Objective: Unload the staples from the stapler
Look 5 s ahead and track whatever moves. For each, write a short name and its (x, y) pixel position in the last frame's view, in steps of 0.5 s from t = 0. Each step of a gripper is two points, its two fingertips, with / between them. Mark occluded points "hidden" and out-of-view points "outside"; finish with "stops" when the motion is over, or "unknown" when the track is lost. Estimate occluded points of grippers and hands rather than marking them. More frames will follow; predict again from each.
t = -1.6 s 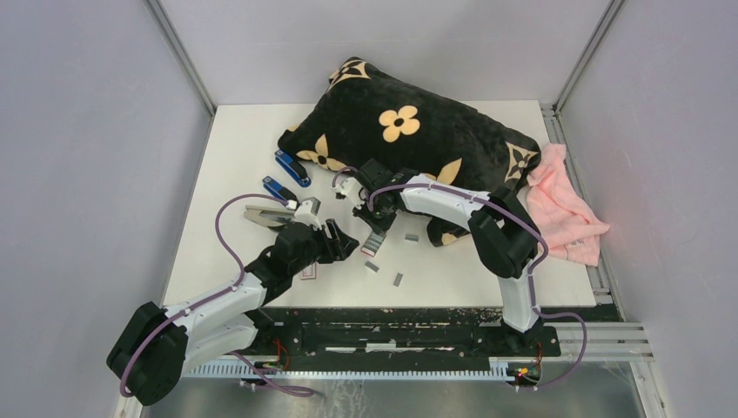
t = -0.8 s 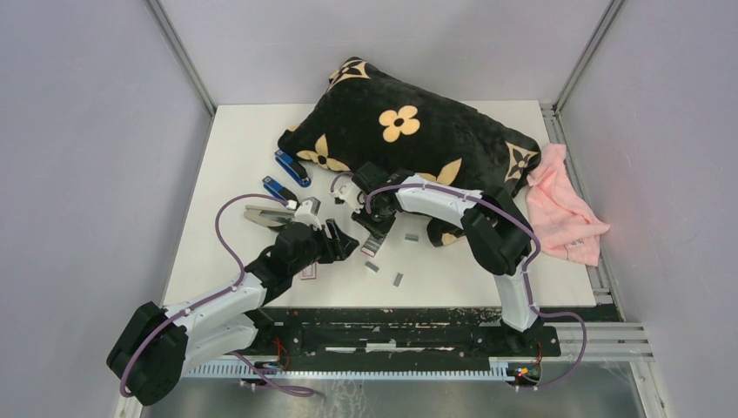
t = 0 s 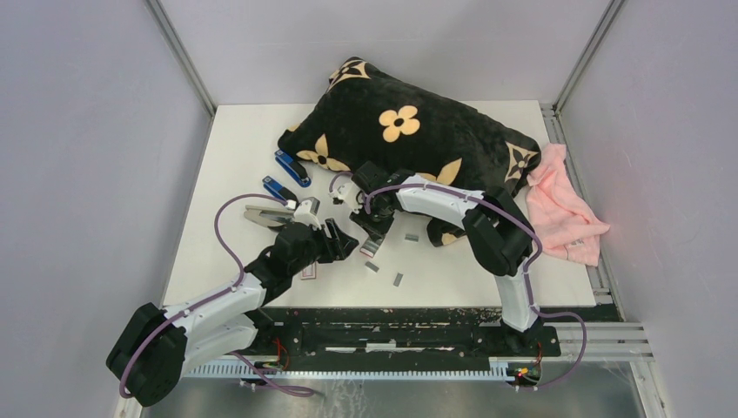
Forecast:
shiny staple strip: hidden hidden hidden hidden hidden hidden (397, 236) (405, 240) stops
robot's right gripper: (374, 239)/(375, 236) (374, 236)/(376, 232) (376, 239)/(378, 235) (377, 238)/(378, 237) (378, 237)/(378, 237) (375, 232)/(375, 232) (392, 231)/(392, 231) (407, 241)/(407, 241) (412, 244)/(412, 244) stops

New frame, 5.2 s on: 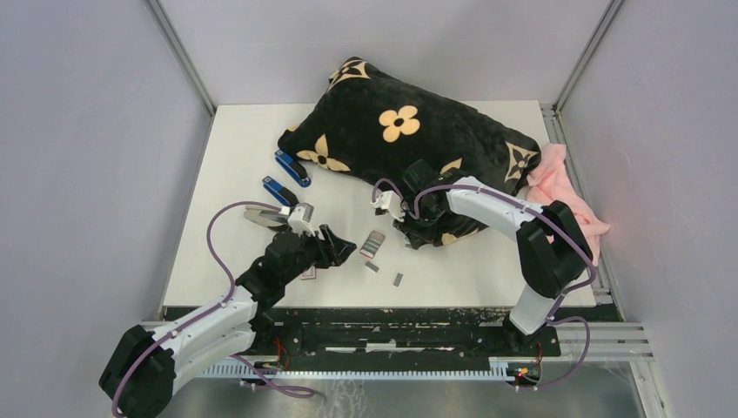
shiny staple strip: (409, 246) (405, 253) (403, 258) stops
robot's left gripper: (339, 245)/(355, 244) (340, 245)/(355, 245) (340, 245)/(355, 245) (340, 249)/(356, 248) (340, 245)/(355, 245) (338, 243)/(353, 243) (336, 243)/(351, 242) (334, 244)/(350, 243) (334, 244)/(349, 244) (346, 248)/(359, 248) (353, 256)/(364, 254)
robot's right gripper: (414, 247)/(414, 247) (414, 247)/(414, 247) (406, 261)/(407, 255) (399, 250)/(399, 248) (388, 249)/(388, 249) (382, 257)/(382, 257) (379, 260)/(379, 260) (367, 251)/(367, 251) (376, 248)/(376, 247) (400, 240)/(400, 237) (403, 242)/(404, 238)

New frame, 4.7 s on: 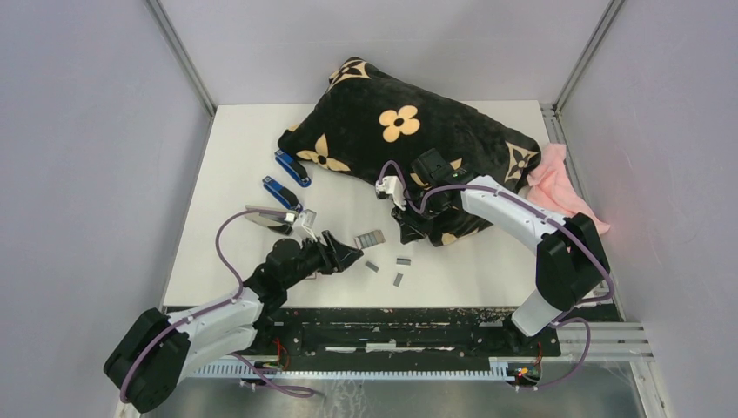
robot's left gripper: (349, 252)/(362, 251) (359, 257)/(371, 256) (363, 256)/(380, 256) (355, 262)/(373, 261) (357, 265)/(371, 262) (365, 264)/(379, 261) (365, 267)/(379, 264) (363, 268)/(374, 266) (360, 269)/(368, 268) (351, 263)/(373, 266) (352, 260)/(376, 263)

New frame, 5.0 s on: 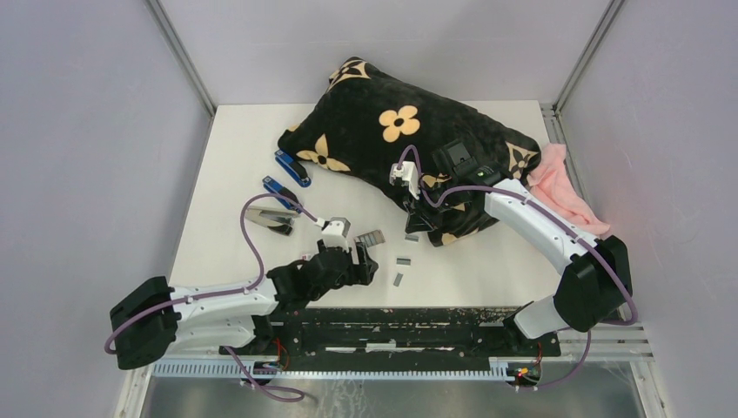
grey staple strip: hidden hidden hidden hidden hidden hidden (372, 259) hidden hidden (383, 227) (384, 223)
robot's left gripper: (352, 261)/(376, 263) (352, 264)/(375, 267) (357, 266)/(369, 269) (358, 268)/(366, 270) (359, 268)/(365, 269) (364, 267)/(367, 268) (370, 259)/(372, 259) (376, 243)/(377, 243) (383, 238)/(384, 238) (384, 230)/(384, 231) (386, 224)/(386, 225)
robot's right gripper: (406, 230)/(407, 226) (406, 230)/(407, 226) (406, 230)/(407, 226) (406, 230)/(407, 226) (406, 230)/(407, 226) (406, 230)/(407, 226) (400, 231)/(401, 227) (394, 220)/(395, 218) (391, 213)/(392, 211) (389, 211)/(389, 207) (383, 219)/(382, 216)

